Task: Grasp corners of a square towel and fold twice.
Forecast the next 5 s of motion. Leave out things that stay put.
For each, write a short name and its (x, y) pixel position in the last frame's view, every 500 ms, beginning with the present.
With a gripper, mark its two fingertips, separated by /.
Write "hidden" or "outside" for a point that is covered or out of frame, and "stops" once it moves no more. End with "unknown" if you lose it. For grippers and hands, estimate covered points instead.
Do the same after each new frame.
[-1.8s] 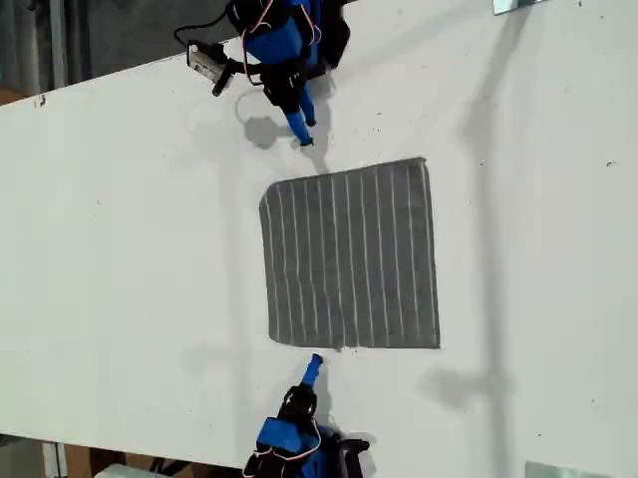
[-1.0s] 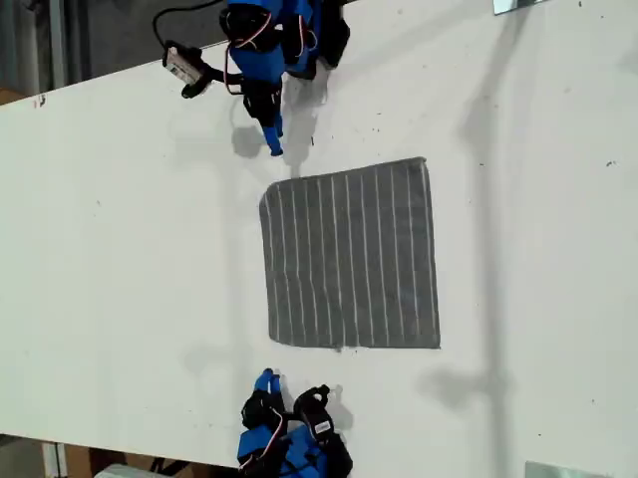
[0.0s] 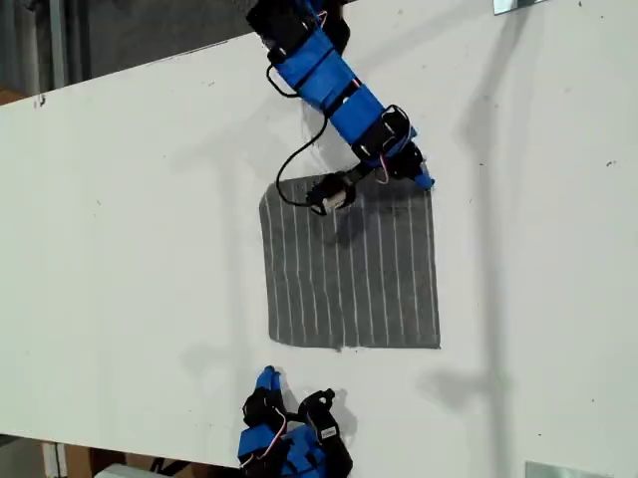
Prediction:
grey striped towel: (351, 258) (351, 259) (351, 259) (351, 259) (351, 259) (351, 259) (348, 260) (358, 262) (343, 263) (323, 265) (308, 271)
robot's left gripper: (276, 368)/(274, 366) (278, 367)/(276, 365) (321, 374)/(321, 372) (400, 354)/(404, 343) (426, 346)/(435, 331) (426, 345)/(436, 328) (433, 345)/(434, 343) (446, 333)/(446, 333) (407, 320)/(407, 319) (324, 330)/(324, 329) (289, 345)/(289, 344)
robot's right gripper: (405, 159)/(385, 133) (416, 174)/(413, 170) (415, 178)/(415, 178) (417, 178)/(416, 178) (417, 178)/(416, 178) (417, 178)/(416, 178) (419, 179)/(418, 178) (421, 176)/(420, 175) (396, 184)/(395, 184) (315, 199)/(315, 198) (290, 201)/(290, 201)

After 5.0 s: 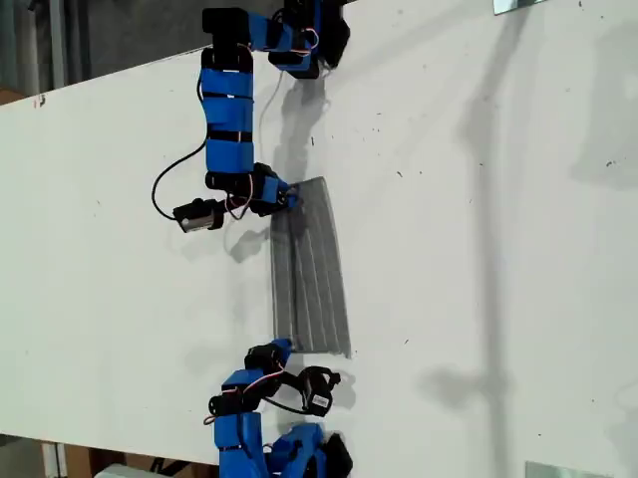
grey striped towel: (308, 271) (312, 269) (312, 269) (312, 269) (312, 269) (312, 269) (311, 265) (301, 212) (301, 181) (302, 194) (302, 211)
robot's left gripper: (289, 345)/(289, 344) (312, 344)/(312, 343) (333, 342)/(333, 341) (335, 338)/(336, 324) (322, 337)/(324, 320) (311, 357)/(312, 340) (310, 374)/(308, 358) (311, 368)/(309, 352) (293, 353)/(293, 336) (289, 353)/(287, 337) (290, 355)/(288, 339)
robot's right gripper: (290, 201)/(290, 201) (306, 195)/(306, 195) (331, 192)/(330, 192) (330, 185)/(321, 168) (305, 179)/(291, 149) (306, 181)/(291, 149) (305, 184)/(298, 168) (305, 144)/(305, 143) (304, 114)/(304, 112) (296, 144)/(295, 143) (299, 191)/(299, 189)

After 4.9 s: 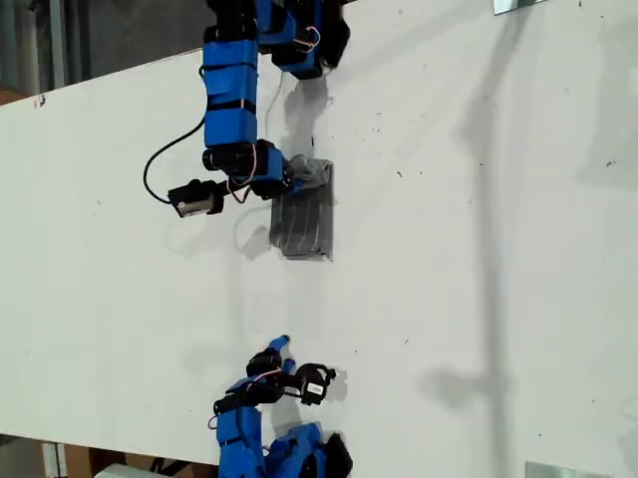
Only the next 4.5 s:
grey striped towel: (302, 209) (302, 216) (302, 223) (302, 228) stops
robot's left gripper: (290, 355)/(287, 339) (290, 355)/(287, 339) (290, 355)/(287, 339) (290, 355)/(287, 339) (290, 355)/(287, 339) (291, 359)/(287, 343) (313, 367)/(308, 355) (322, 369)/(319, 358) (331, 369)/(337, 364) (331, 369)/(337, 364)
robot's right gripper: (296, 182)/(296, 181) (302, 214)/(301, 213) (296, 226)/(286, 205) (277, 223)/(266, 203) (260, 201)/(251, 181) (321, 148)/(317, 131) (341, 132)/(339, 116) (346, 118)/(345, 104) (357, 110)/(353, 96) (355, 111)/(352, 97)

